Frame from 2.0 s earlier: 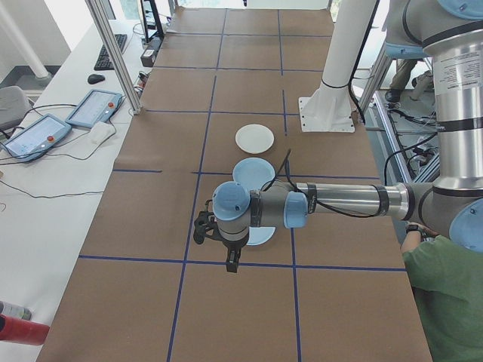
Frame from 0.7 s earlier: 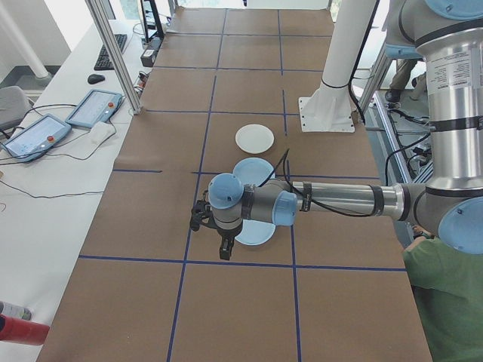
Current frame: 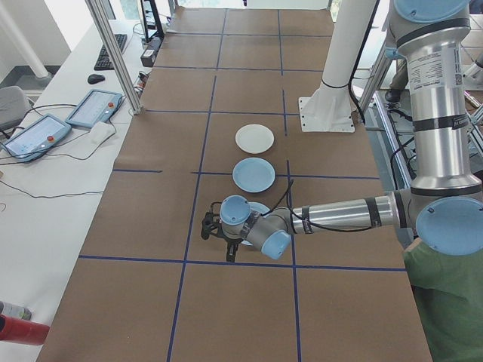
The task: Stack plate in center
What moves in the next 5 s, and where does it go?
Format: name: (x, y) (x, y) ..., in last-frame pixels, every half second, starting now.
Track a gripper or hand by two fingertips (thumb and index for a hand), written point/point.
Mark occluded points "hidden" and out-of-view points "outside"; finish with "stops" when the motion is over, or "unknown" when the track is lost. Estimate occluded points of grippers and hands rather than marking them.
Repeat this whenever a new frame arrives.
light blue plate: (253, 223) (253, 223) (253, 223) (254, 221) (254, 212) (252, 184) (250, 167) (252, 169) (253, 171) stops
black robot gripper: (230, 262)/(232, 256) (235, 260)/(237, 255) (240, 259)/(242, 253) (245, 255)/(246, 250) (247, 245)/(248, 241) (245, 215)/(247, 211) (245, 194)/(247, 191) (247, 194)/(249, 190) (250, 194)/(251, 190) (251, 188)/(252, 184) (251, 180)/(253, 175)

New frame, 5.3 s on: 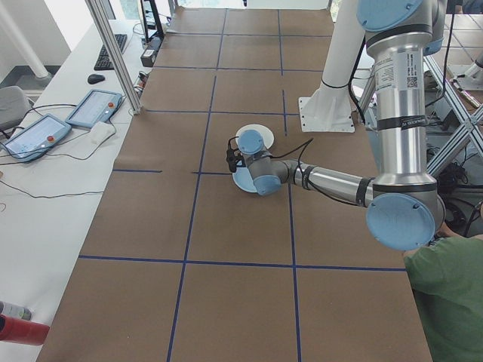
black robot gripper: (251, 175)/(253, 170) (254, 167)/(255, 163) (256, 160)/(257, 156) (258, 152)/(260, 149) (258, 152)/(259, 149) (257, 152)/(259, 148) (257, 151)/(259, 147) (257, 152)/(258, 148) stops
human hand on the left: outside outside outside (436, 216)/(426, 207) (437, 216)/(426, 207) (437, 216)/(426, 207) (437, 216)/(426, 207) (432, 218)/(421, 216) (430, 219)/(418, 219) stops
human hand on the right: (437, 226)/(438, 221) (437, 223)/(439, 218) (437, 219)/(439, 215) (438, 216)/(440, 212) (438, 215)/(440, 211) (438, 215)/(440, 211) (438, 215)/(440, 211) (434, 220)/(435, 215) (432, 222)/(433, 216) stops

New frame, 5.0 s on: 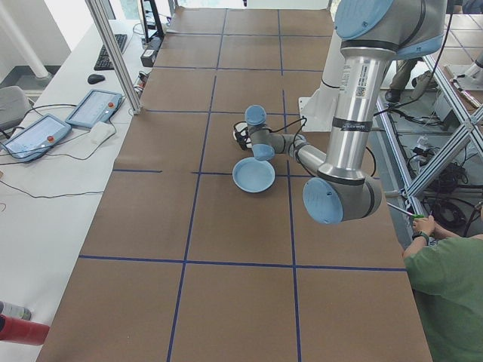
cream white plate: (254, 137) (254, 147) (254, 158) (254, 169) (254, 171) stops
black robot gripper: (254, 152)/(255, 149) (252, 166)/(254, 162) (251, 179)/(253, 175) (250, 192)/(251, 189) (249, 196)/(250, 191) (245, 204)/(246, 199) (226, 243)/(228, 238) (208, 281)/(209, 276) (211, 282)/(212, 277) (215, 283)/(216, 277) (217, 283)/(218, 278)
human hand on the left: (429, 218)/(417, 218) outside outside outside outside outside outside (425, 238)/(419, 235) stops
human hand on the right: (431, 222)/(431, 216) (432, 225)/(433, 220) (433, 228)/(434, 224) (434, 232)/(436, 227) outside outside outside outside outside outside outside

